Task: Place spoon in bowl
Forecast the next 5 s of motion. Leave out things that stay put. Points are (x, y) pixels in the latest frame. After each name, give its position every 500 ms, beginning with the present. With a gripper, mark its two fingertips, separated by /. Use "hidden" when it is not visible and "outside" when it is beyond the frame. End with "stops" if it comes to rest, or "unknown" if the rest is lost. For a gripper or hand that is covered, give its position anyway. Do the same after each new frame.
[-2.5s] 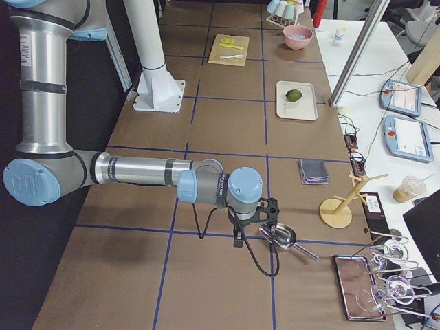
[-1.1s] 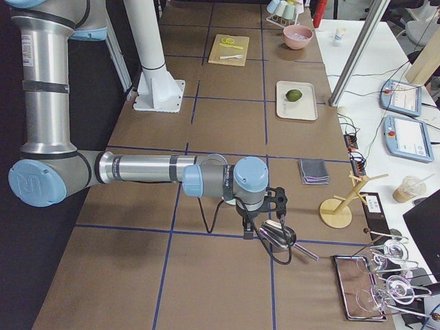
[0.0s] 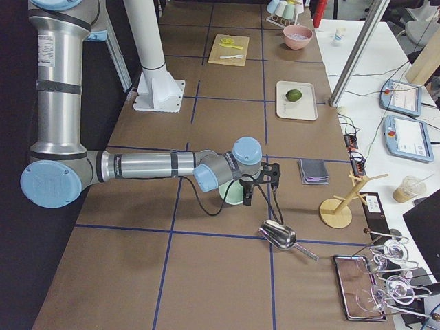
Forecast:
light green bowl: (234, 192) (234, 192) (234, 192) (234, 191) hidden hidden (237, 102) (230, 89) (230, 89) (230, 91) (231, 93)
robot's right gripper: (248, 180)/(246, 201) (238, 185)/(236, 204) (234, 191)/(232, 210) (233, 197)/(232, 206) (234, 188)/(234, 189) (241, 146)/(240, 147) (234, 109)/(233, 110) (226, 96)/(225, 97) (227, 95)/(227, 95) (228, 96)/(228, 97) (229, 95)/(227, 99)

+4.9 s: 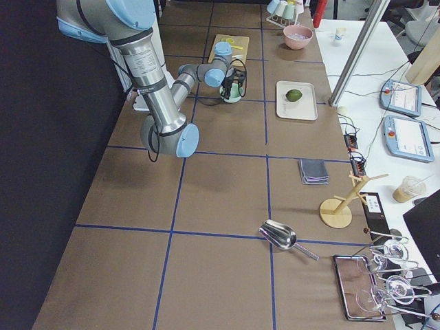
robot's left gripper: outside outside outside outside/(241, 1) (238, 15)/(238, 21) (236, 36)/(236, 43) (235, 47)/(236, 54) (234, 49)/(235, 56) stops
robot's right gripper: (228, 96)/(227, 99) (231, 91)/(227, 99) (234, 86)/(229, 98) (241, 86)/(238, 98) (256, 95)/(255, 109) (262, 119)/(265, 135) (262, 125)/(265, 142) stops

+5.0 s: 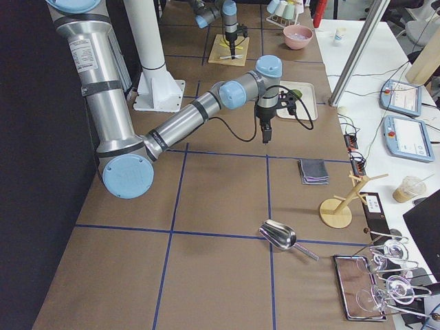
white spoon: (232, 57) (231, 57) (230, 59) (228, 66) (227, 73) (226, 77) (227, 80) (227, 84) (226, 88) (226, 91) (226, 92)
robot's left gripper: (232, 52)/(233, 58) (232, 55)/(232, 57) (230, 53)/(230, 55) (228, 47)/(228, 49) (226, 65)/(226, 66) (228, 79)/(229, 80) (228, 80)/(228, 82) (225, 80)/(227, 85) (226, 73)/(229, 82) (237, 43)/(238, 51) (251, 17)/(250, 24)
robot's right gripper: (262, 125)/(265, 142) (263, 125)/(266, 142) (263, 126)/(266, 143) (261, 130)/(263, 148) (259, 137)/(261, 155) (258, 137)/(260, 156) (259, 137)/(260, 155) (259, 137)/(260, 156) (259, 139)/(260, 157) (256, 163)/(259, 184) (247, 195)/(250, 219)

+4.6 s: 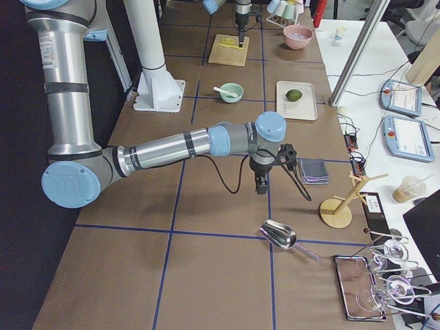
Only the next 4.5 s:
robot's left gripper: (240, 39)/(241, 46) (253, 12)/(252, 20) outside/(257, 1) outside outside stops
robot's right gripper: (255, 170)/(258, 191) (246, 200)/(249, 224) (249, 210)/(251, 235) (252, 206)/(254, 231) (252, 204)/(255, 229) (252, 204)/(255, 229) (252, 205)/(255, 229) stops

